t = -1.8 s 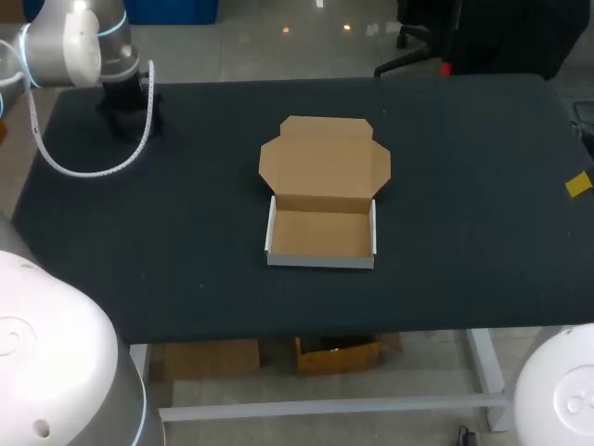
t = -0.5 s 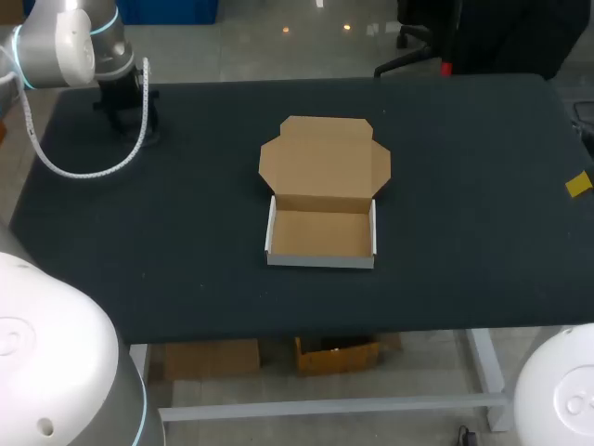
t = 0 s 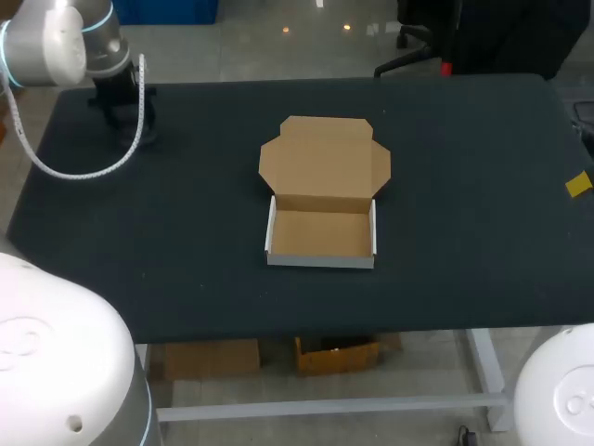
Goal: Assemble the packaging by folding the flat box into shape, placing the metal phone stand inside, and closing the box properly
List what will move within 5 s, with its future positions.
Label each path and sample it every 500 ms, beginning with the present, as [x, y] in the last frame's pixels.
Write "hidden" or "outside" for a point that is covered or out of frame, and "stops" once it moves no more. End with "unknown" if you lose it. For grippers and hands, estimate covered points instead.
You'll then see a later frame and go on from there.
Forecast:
dark metal phone stand: [136, 131] [137, 138] [137, 145] [150, 148] [164, 155] [176, 164] [185, 172] [194, 180] [206, 187] [221, 193] [236, 198]
robot's left gripper: [133, 121] [131, 126] [137, 132] [150, 138] [164, 144] [178, 155] [191, 164] [197, 170] [204, 174] [219, 180] [239, 188]
robot's right gripper: [591, 187] [591, 187] [591, 187] [591, 187] [591, 186] outside outside [568, 193] [557, 195] stops

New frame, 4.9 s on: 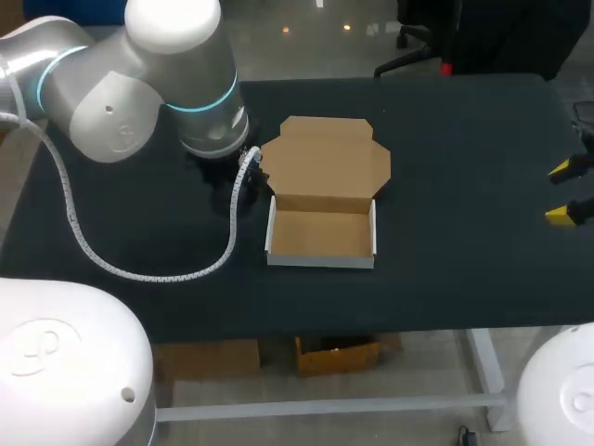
dark metal phone stand: [232, 198] [253, 201] [275, 204] [293, 206] [302, 207] [308, 210] [314, 219] [319, 229] stops
robot's left gripper: [235, 187] [256, 193] [276, 194] [295, 195] [305, 196] [310, 200] [315, 209] [321, 221] [328, 218] [326, 216] [321, 213]

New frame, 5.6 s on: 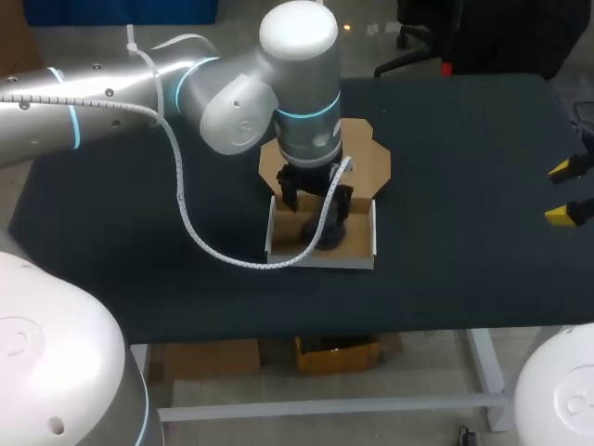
cardboard mailer box: [324, 192] [324, 192] [324, 192] [324, 192] [324, 192] [324, 192] [324, 192] [322, 196] [321, 203] [322, 213] [321, 216]
dark metal phone stand: [323, 228] [323, 228] [323, 228] [323, 228] [323, 228] [323, 228] [323, 228] [322, 231] [322, 238] [323, 248] [322, 253]
robot's left gripper: [317, 209] [312, 216] [316, 221] [320, 220] [319, 220] [317, 229] [318, 238] [321, 251] [322, 261] [321, 275] [323, 274]

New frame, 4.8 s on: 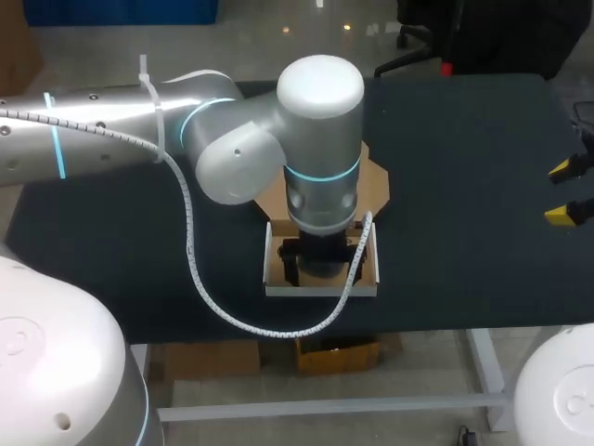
robot's left gripper: [321, 278] [327, 256] [307, 225] [276, 201] [261, 185] [258, 187] [247, 185] [235, 176] [234, 167] [241, 172] [245, 176]
robot's right gripper: [557, 193] [557, 193] [557, 193] [557, 193] [557, 193] [557, 193] [557, 193] [557, 191] [550, 175] [537, 151] [524, 133]

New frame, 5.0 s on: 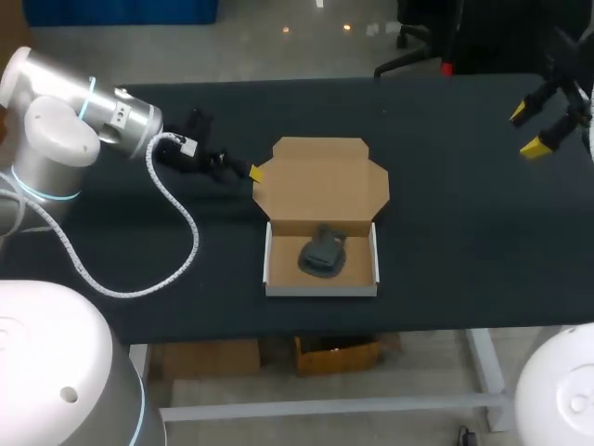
robot's left gripper: [245, 176] [255, 181] [266, 185] [273, 187] [274, 187] [276, 185] [274, 187] stops
robot's right gripper: [524, 133] [505, 115] [491, 103] [482, 94] [475, 87] [474, 85] [472, 84] [464, 80] [449, 70] [427, 68] [414, 72]

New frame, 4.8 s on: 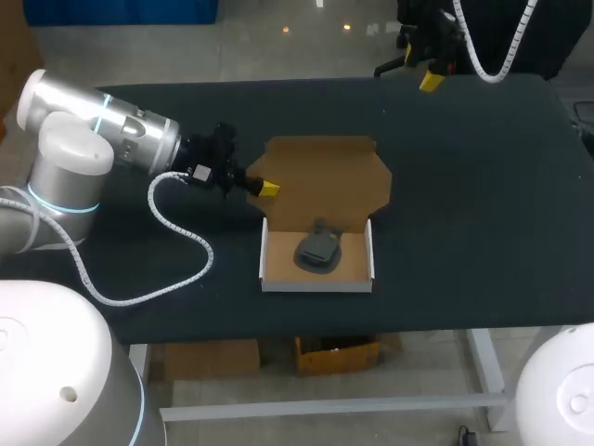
robot's right gripper: [419, 71] [403, 72] [385, 74] [374, 75] [371, 76] [368, 76] [358, 80] [341, 82] [326, 90] [319, 103] [323, 112]

